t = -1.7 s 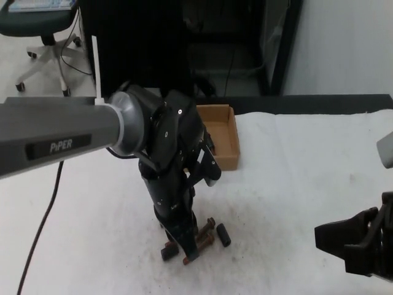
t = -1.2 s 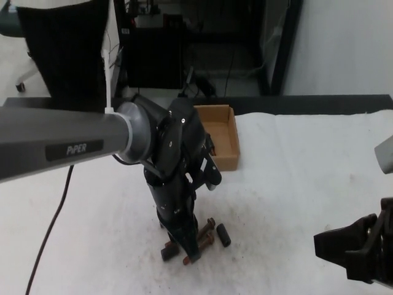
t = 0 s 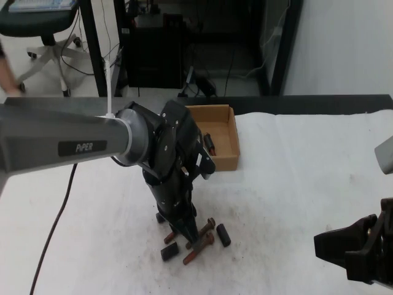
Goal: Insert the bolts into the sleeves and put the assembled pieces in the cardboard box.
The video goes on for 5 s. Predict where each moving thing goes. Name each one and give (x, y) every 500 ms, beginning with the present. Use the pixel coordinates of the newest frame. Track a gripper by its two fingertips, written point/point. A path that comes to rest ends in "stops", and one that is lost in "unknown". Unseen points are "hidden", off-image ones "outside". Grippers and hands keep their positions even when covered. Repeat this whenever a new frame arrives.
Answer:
rusty bolt: (179, 230) (173, 223) (176, 148) (137, 152) (91, 182) (60, 174) (49, 176) (50, 182) stops
left gripper: (186, 231)/(178, 223) (179, 223)/(173, 217) (184, 150)/(179, 142) (144, 149)/(138, 141) (96, 175)/(90, 170) (65, 168)/(59, 163) (53, 169)/(47, 165) (55, 175)/(48, 171) stops
right gripper: (316, 248)/(316, 241) (316, 248)/(316, 241) (298, 232)/(299, 224) (245, 183)/(246, 176) (205, 175)/(204, 167) (185, 203)/(181, 192) (190, 216)/(191, 203) (209, 224)/(220, 211) (226, 261)/(237, 248) (225, 248)/(235, 236) (219, 213)/(230, 202)

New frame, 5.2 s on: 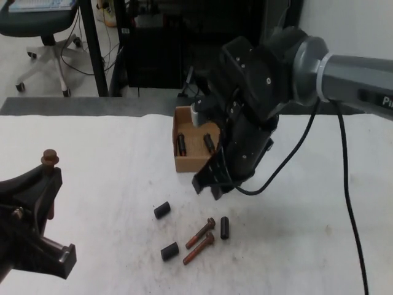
rusty bolt: (50, 184) (50, 184) (52, 192) stops
left gripper: (55, 177)/(48, 173) (55, 177)/(48, 173) (56, 184)/(49, 180) stops
right gripper: (217, 199)/(228, 189) (185, 217)/(176, 207) (172, 202)/(165, 186) (156, 197)/(161, 185) (148, 199)/(161, 188) (152, 211)/(166, 199) (152, 220)/(166, 208) (157, 208)/(160, 194) (149, 202)/(156, 193) (157, 208)/(161, 196) (166, 213)/(166, 199)

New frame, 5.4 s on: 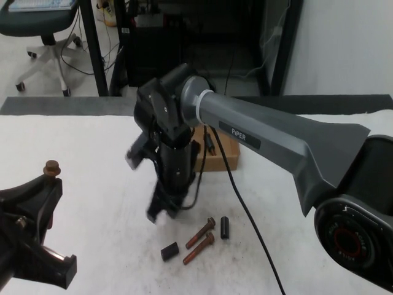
rusty bolt: (51, 194) (50, 194) (49, 192) (47, 181) (45, 167) (42, 167) (41, 168) (40, 168) (39, 168) (47, 167) (54, 164)
black sleeve: hidden hidden (165, 211) (165, 211) (165, 210) (165, 210) (165, 210) (165, 211) (170, 213) (185, 204) (174, 195)
left gripper: (56, 187)/(48, 183) (55, 187)/(48, 182) (55, 185)/(47, 180) (53, 174)/(46, 169) (52, 162)/(43, 156) (50, 161)/(41, 155) (48, 162)/(40, 156) (48, 162)/(39, 156) (48, 162)/(39, 155) (56, 161)/(46, 155) (61, 158)/(52, 151)
right gripper: (173, 218)/(170, 201) (171, 212)/(170, 197) (164, 211)/(170, 198) (159, 198)/(171, 193) (153, 182)/(172, 186) (155, 194)/(175, 201) (156, 209)/(175, 216) (153, 216)/(169, 222) (164, 220)/(174, 221) (190, 198)/(199, 192) (225, 192)/(232, 187)

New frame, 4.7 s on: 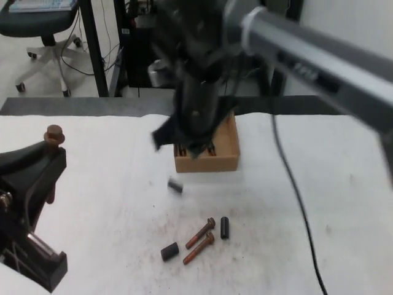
rusty bolt: (52, 163) (55, 165) (63, 169) (61, 168) (61, 169) (61, 170) (57, 163) (54, 156) (53, 152) (53, 149) (53, 149)
black sleeve: (176, 186) (173, 201) (173, 201) (173, 201) (173, 201) (174, 200) (183, 196) (199, 195) (226, 202) (248, 210) (249, 219)
left gripper: (60, 157)/(50, 151) (63, 159)/(53, 152) (70, 162)/(61, 155) (69, 162)/(59, 155) (68, 163)/(59, 156) (68, 164)/(59, 157) (64, 156)/(55, 150) (61, 150)/(52, 144) (60, 145)/(51, 139) (60, 141)/(51, 135) (60, 141)/(51, 135)
right gripper: (193, 157)/(201, 151) (246, 216)/(252, 211) (200, 192)/(205, 187) (186, 200)/(185, 189) (177, 206)/(172, 191) (178, 208)/(172, 193) (183, 203)/(184, 193) (196, 203)/(202, 195) (222, 209)/(230, 202) (244, 218)/(252, 211) (244, 226)/(254, 219)

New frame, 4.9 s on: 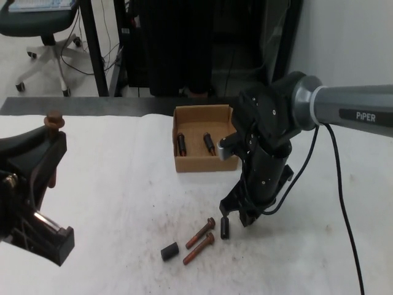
rusty bolt: (53, 149) (53, 149) (53, 149) (53, 149) (53, 149) (53, 149) (56, 149) (125, 129) (183, 88) (200, 77) (217, 86)
black sleeve: (249, 218) (247, 221) (246, 222) (246, 223) (246, 224) (246, 224) (245, 223) (250, 215) (252, 181) (251, 158) (248, 155)
left gripper: (60, 141)/(51, 135) (60, 141)/(51, 135) (60, 141)/(51, 135) (60, 141)/(51, 135) (60, 141)/(51, 135) (60, 141)/(51, 135) (63, 141)/(54, 135) (130, 123)/(123, 117) (187, 82)/(180, 77) (202, 69)/(196, 65) (221, 80)/(214, 75)
right gripper: (245, 226)/(254, 219) (242, 226)/(254, 219) (240, 225)/(253, 216) (241, 228)/(254, 218) (244, 235)/(256, 226) (243, 233)/(252, 226) (240, 231)/(249, 225) (245, 222)/(250, 214) (246, 190)/(249, 179) (244, 168)/(247, 157) (241, 165)/(244, 154)

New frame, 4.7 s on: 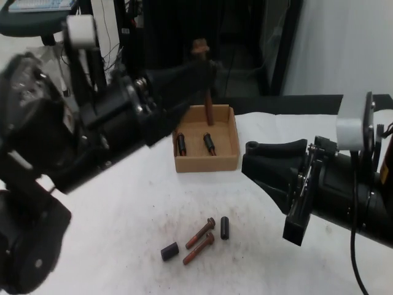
rusty bolt: (205, 81) (225, 90) (239, 97) (241, 101) (244, 106) (246, 106) (247, 102) (249, 105) (249, 117) (243, 145) (239, 138)
black sleeve: (251, 155) (246, 155) (243, 155) (243, 155) (242, 154) (242, 151) (242, 145) (244, 135) (244, 138) (243, 139) (240, 127)
left gripper: (208, 74)/(201, 69) (230, 84)/(223, 79) (244, 91)/(237, 86) (247, 96)/(240, 90) (250, 100)/(243, 94) (252, 99)/(245, 93) (253, 96)/(246, 90) (255, 99)/(248, 93) (255, 104)/(247, 97) (251, 95)/(237, 80) (212, 49)/(197, 38)
right gripper: (244, 165)/(247, 154) (239, 165)/(243, 154) (236, 165)/(240, 154) (236, 165)/(239, 153) (235, 165)/(239, 153) (235, 162)/(239, 150) (235, 155)/(239, 144) (236, 146)/(241, 134) (235, 148)/(240, 137) (234, 150)/(239, 138) (232, 133)/(236, 124)

